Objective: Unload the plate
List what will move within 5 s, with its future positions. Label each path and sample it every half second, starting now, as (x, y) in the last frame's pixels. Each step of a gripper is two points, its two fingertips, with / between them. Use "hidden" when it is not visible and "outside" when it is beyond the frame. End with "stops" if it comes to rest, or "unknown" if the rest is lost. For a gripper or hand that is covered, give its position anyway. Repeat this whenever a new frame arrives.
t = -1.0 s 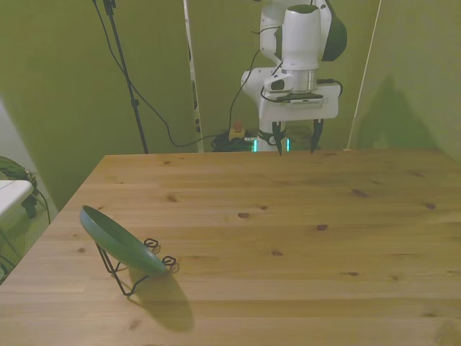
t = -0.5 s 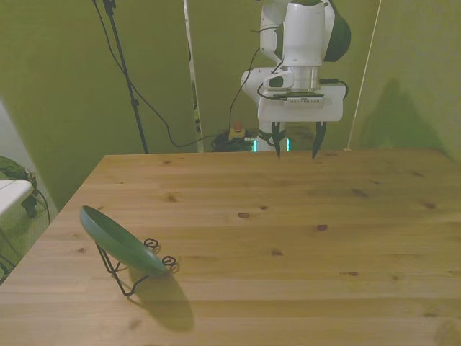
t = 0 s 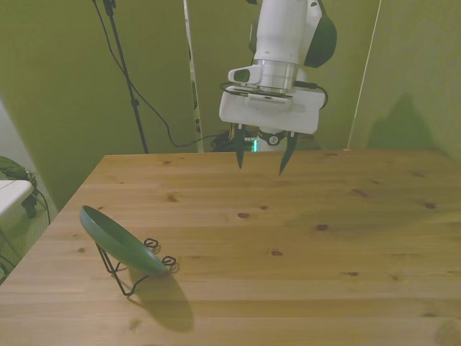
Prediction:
gripper: (244, 165)/(280, 171) (183, 154)/(217, 166) (160, 160)/(195, 176) (112, 150)/(150, 170) (80, 168)/(121, 182) (76, 191)/(120, 201) (66, 195)/(114, 204) (54, 198)/(104, 207) (43, 204)/(94, 212) (52, 219)/(103, 224) (66, 223)/(98, 226)

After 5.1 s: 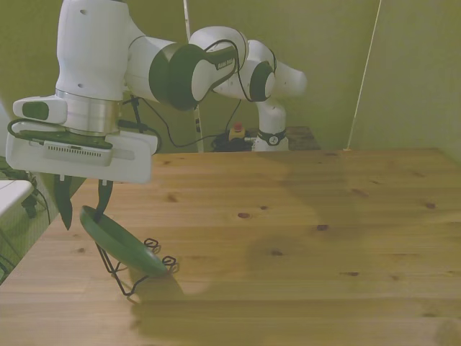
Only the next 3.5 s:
green plate: (123, 241) (123, 243) (145, 236) (209, 213) (261, 218) (274, 263) (282, 290) (283, 291)
gripper: (71, 224)/(96, 226) (81, 223)/(84, 224) (91, 218)/(91, 218) (184, 182)/(184, 182) (228, 198)/(228, 198) (233, 243)/(233, 243) (227, 272)/(227, 272) (224, 274)/(224, 274)

